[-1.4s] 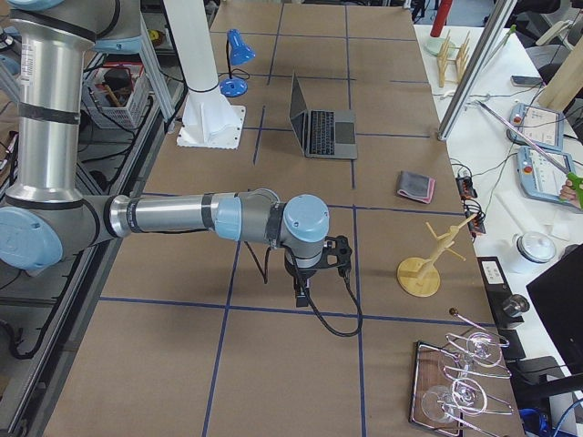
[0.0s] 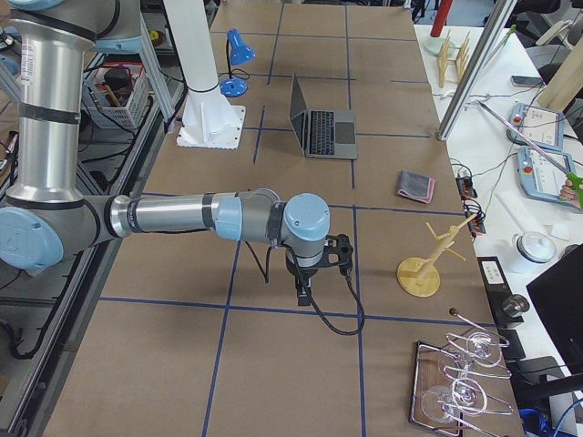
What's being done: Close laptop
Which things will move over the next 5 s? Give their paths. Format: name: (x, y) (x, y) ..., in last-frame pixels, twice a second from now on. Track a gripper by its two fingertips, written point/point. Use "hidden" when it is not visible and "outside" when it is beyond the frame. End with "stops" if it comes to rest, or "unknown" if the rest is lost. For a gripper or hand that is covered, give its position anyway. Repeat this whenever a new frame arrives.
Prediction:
robot's left gripper: outside outside outside outside (315, 7)/(316, 11) (290, 40)/(290, 40) (274, 62)/(274, 62) (277, 78)/(277, 78) (278, 85)/(278, 85) (285, 87)/(285, 87) (300, 85)/(300, 85)
robot's right gripper: (300, 266)/(302, 299) (303, 261)/(306, 294) (312, 246)/(317, 278) (323, 190)/(325, 219) (314, 143)/(313, 165) (294, 126)/(294, 126) (280, 114)/(280, 114) (273, 115)/(273, 115) (279, 115)/(279, 115) (288, 114)/(288, 114) (296, 113)/(296, 113)

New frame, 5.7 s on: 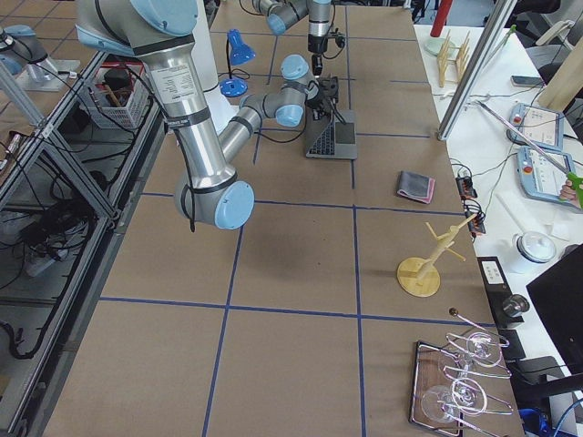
robot's left gripper: (315, 85)/(315, 85) (327, 95)/(327, 95) (333, 104)/(333, 104) (338, 109)/(338, 109) (343, 116)/(343, 116) (343, 117)/(343, 117) (343, 111)/(345, 114) (345, 72)/(347, 81) (345, 26)/(343, 36) outside/(336, 5) outside/(327, 0)
robot's right gripper: (324, 114)/(324, 114) (335, 121)/(335, 121) (339, 129)/(339, 129) (342, 133)/(342, 133) (345, 135)/(345, 135) (348, 133)/(348, 133) (350, 125)/(349, 130) (340, 127)/(341, 145) (331, 171)/(338, 191) (323, 236)/(331, 265) (313, 265)/(319, 297)

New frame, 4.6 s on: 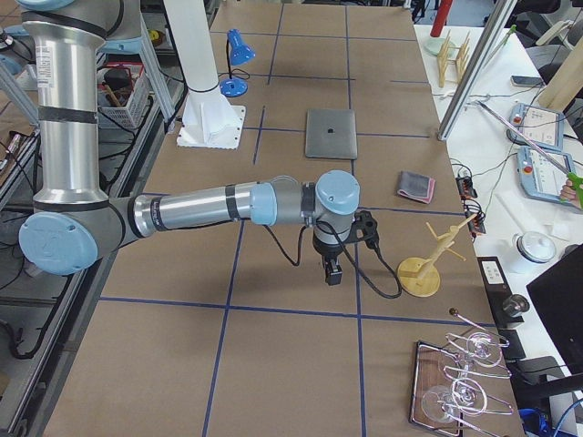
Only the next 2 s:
robot's right gripper: (321, 248)/(329, 278) (311, 268)/(316, 300) (304, 287)/(306, 321) (302, 293)/(301, 327) (303, 292)/(300, 326)

